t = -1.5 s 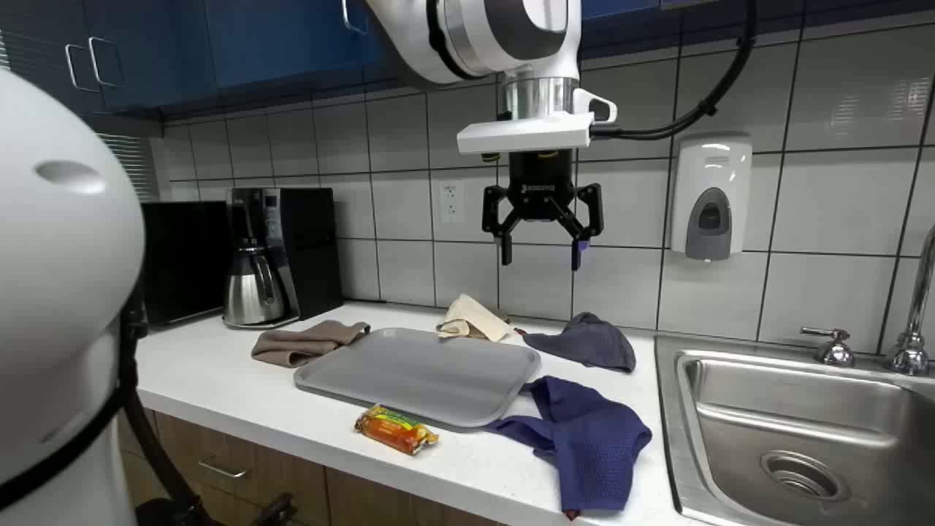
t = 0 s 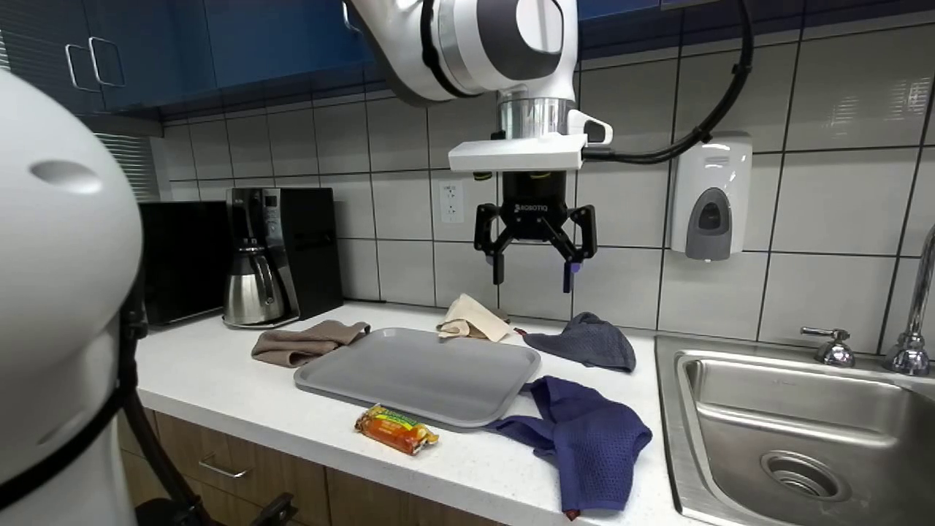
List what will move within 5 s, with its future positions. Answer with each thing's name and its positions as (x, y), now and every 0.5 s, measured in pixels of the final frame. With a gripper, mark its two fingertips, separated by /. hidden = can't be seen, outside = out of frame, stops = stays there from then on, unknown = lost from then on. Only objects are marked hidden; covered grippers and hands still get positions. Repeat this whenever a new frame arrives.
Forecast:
navy blue cloth: (583, 438) (583, 438) (583, 438) (583, 438) (583, 438) (583, 438) (581, 438) (580, 439) (581, 435) (579, 399) (577, 363)
gripper: (568, 291)/(502, 285) (577, 307)/(511, 300) (598, 340)/(530, 330) (617, 373)/(549, 358) (636, 400)/(567, 382) (648, 434)/(578, 415) (644, 447)/(576, 428) (635, 451)/(575, 434) (611, 447)/(590, 441) (609, 421)/(596, 418) (603, 352)/(590, 350)

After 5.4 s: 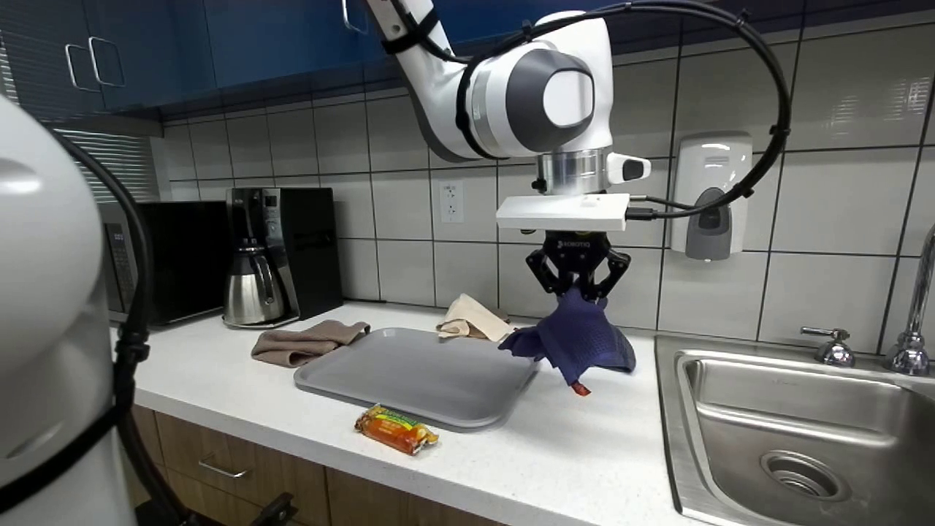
navy blue cloth: (571, 338) (540, 343) (509, 348) (483, 362) (475, 375) (466, 384) stops
gripper: (585, 322)/(573, 321) (554, 317)/(542, 316) (525, 330)/(514, 329) (502, 343)/(491, 342) (489, 359)/(479, 358) (496, 364)/(472, 362) (508, 350)/(459, 346) (517, 324)/(468, 323) (552, 310)/(501, 309) (560, 309)/(509, 307) (560, 312)/(509, 310)

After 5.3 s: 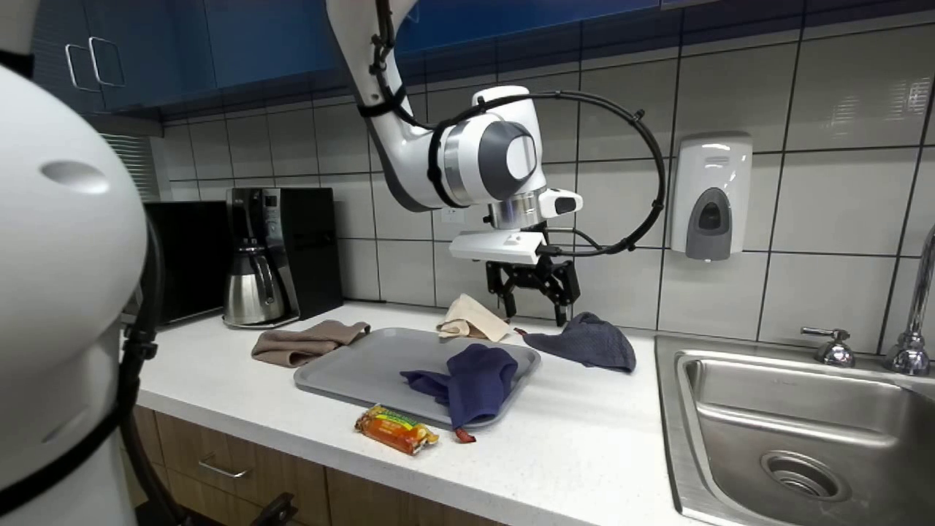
gripper: (561, 324)/(513, 317) (576, 328)/(534, 317) (601, 330)/(565, 316) (598, 328)/(569, 312) (594, 331)/(570, 314) (596, 337)/(575, 320) (605, 347)/(584, 330) (607, 354)/(586, 337) (603, 354)/(593, 346) (600, 350)/(598, 349) (604, 343)/(602, 341)

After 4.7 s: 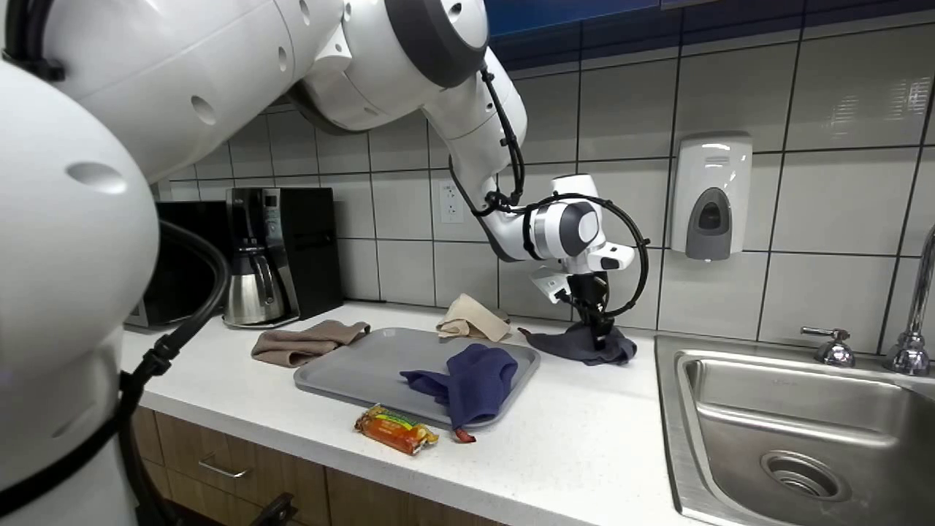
dark grey cloth: (587, 343) (592, 336) (595, 322) (589, 312) (573, 304) (551, 298) (524, 303) (501, 320) (489, 339) (488, 347) (493, 350)
gripper: (601, 350)/(599, 348) (606, 335)/(603, 334) (608, 315)/(606, 313) (601, 305)/(598, 303) (585, 297)/(583, 295) (564, 287)/(561, 285) (530, 290)/(527, 288) (508, 308)/(505, 306) (496, 327)/(493, 326) (493, 338)/(489, 337) (504, 341)/(487, 337)

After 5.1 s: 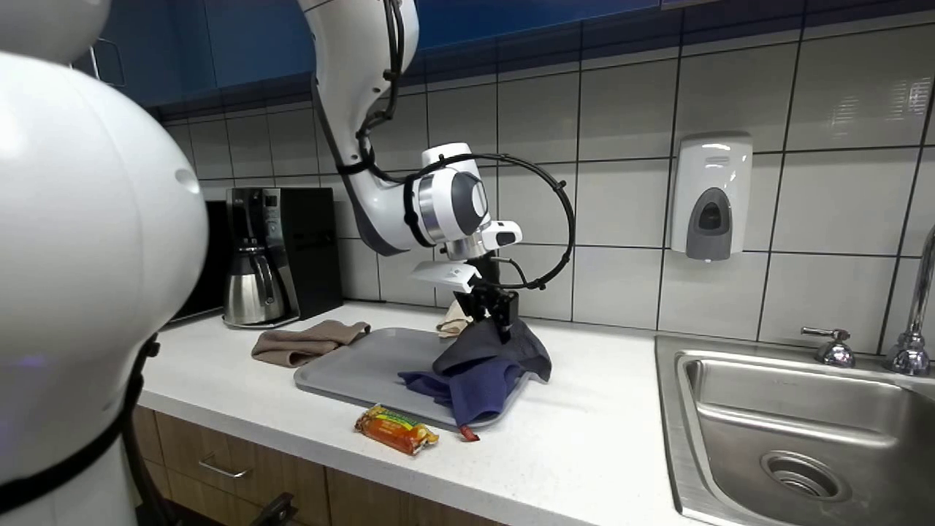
dark grey cloth: (494, 351) (496, 351) (498, 352) (499, 353) (499, 353) (495, 349) (485, 345) stops
gripper: (506, 340)/(486, 336) (517, 327)/(481, 320) (517, 322)/(481, 316) (520, 328)/(483, 322) (509, 340)/(489, 337) (496, 327)/(494, 327) (486, 313)/(484, 313) (467, 319)/(466, 319) (471, 325)/(461, 325) (488, 314)/(454, 314) (493, 310)/(453, 311)

